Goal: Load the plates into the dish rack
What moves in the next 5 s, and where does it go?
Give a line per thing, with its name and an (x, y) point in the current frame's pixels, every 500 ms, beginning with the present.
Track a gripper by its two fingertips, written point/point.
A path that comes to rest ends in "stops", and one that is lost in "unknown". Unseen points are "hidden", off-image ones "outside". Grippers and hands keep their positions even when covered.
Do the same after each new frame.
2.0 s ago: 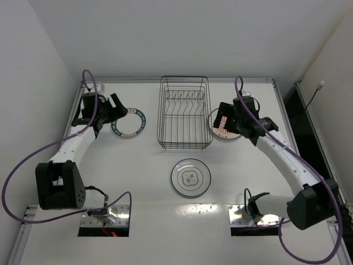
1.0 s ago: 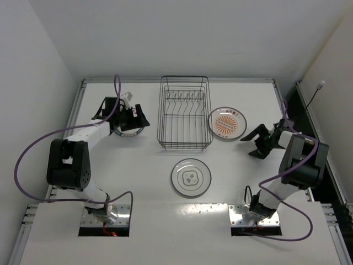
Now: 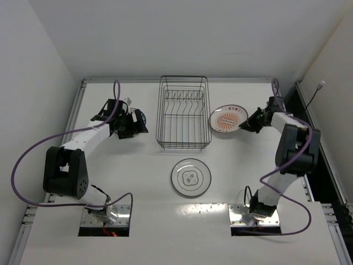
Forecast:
orange sunburst plate: (228, 119) (235, 64) (209, 84) (209, 85) (211, 87) (205, 90) (198, 93) (194, 96) stops
robot's left gripper: (135, 135)/(148, 131) (125, 138)/(139, 134) (120, 143)/(134, 137) (118, 145)/(132, 139) (115, 146)/(129, 140) (115, 146)/(129, 140) (117, 145)/(130, 139) (115, 139)/(127, 132) (117, 135)/(126, 125) (121, 130)/(122, 129) (118, 123)/(118, 123)
robot's right gripper: (241, 126)/(241, 126) (249, 72)/(249, 72) (221, 87)/(221, 87) (221, 85)/(221, 85) (222, 87)/(222, 87) (213, 91)/(213, 91) (204, 95)/(206, 95) (204, 93)/(206, 93) (214, 95)/(216, 95) (223, 102)/(226, 102) (220, 102)/(222, 102)

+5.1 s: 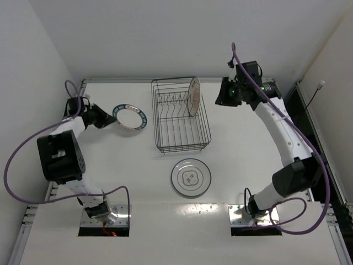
teal-rimmed white plate: (130, 117) (132, 101) (161, 104) (169, 104) (170, 104) (170, 106) (170, 107) (171, 107) (172, 107) (174, 105) (191, 88)
robot's left gripper: (117, 119)/(117, 119) (118, 106)/(118, 106) (145, 107)/(145, 107) (154, 107)/(154, 107) (154, 107)/(154, 107) (154, 106)/(154, 106) (154, 107)/(154, 107) (155, 107)/(155, 107) (155, 108)/(155, 108) (152, 117)/(159, 112) (141, 115)/(151, 110)
robot's right gripper: (217, 102)/(219, 102) (195, 101)/(198, 102) (186, 104)/(190, 108) (189, 110)/(189, 110) (189, 110)/(189, 110) (187, 112)/(188, 113) (187, 113)/(188, 114) (187, 116)/(188, 117) (188, 115)/(188, 116) (190, 110)/(190, 110) (207, 86)/(207, 86)

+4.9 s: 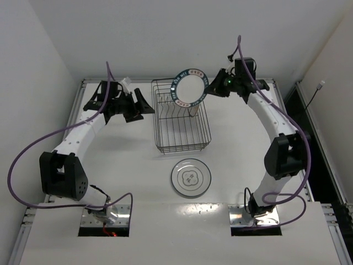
teal-rimmed white plate: (190, 88) (194, 89) (195, 92) (189, 96) (188, 94) (187, 96) (187, 96) (188, 96) (189, 98) stops
robot's left gripper: (145, 116)/(154, 111) (125, 121)/(137, 117) (121, 134)/(134, 131) (122, 140)/(134, 138) (123, 141)/(136, 139) stops
robot's right gripper: (205, 90)/(205, 90) (202, 82)/(202, 82) (206, 90)/(206, 90) (199, 90)/(199, 90) (198, 85)/(198, 85) (194, 88)/(194, 88) (195, 83)/(195, 83) (196, 85)/(196, 85) (194, 94)/(195, 94) (196, 91)/(205, 91) (216, 175)/(226, 180)

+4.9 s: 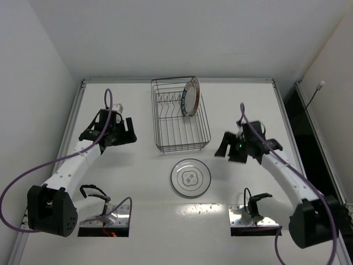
white plate with thin dark rings: (191, 178) (191, 178) (191, 178) (191, 174) (199, 154) (197, 95) (188, 92) (188, 92) (183, 99) (184, 101) (185, 103)
robot's right gripper: (216, 155)/(227, 159) (210, 175)/(219, 182) (206, 176)/(210, 180) (207, 174)/(207, 174) (216, 157)/(216, 157) (213, 94)/(213, 94) (197, 87)/(197, 87) (197, 86)/(197, 86) (189, 93)/(189, 93) (186, 102)/(188, 102) (209, 101)/(231, 102)

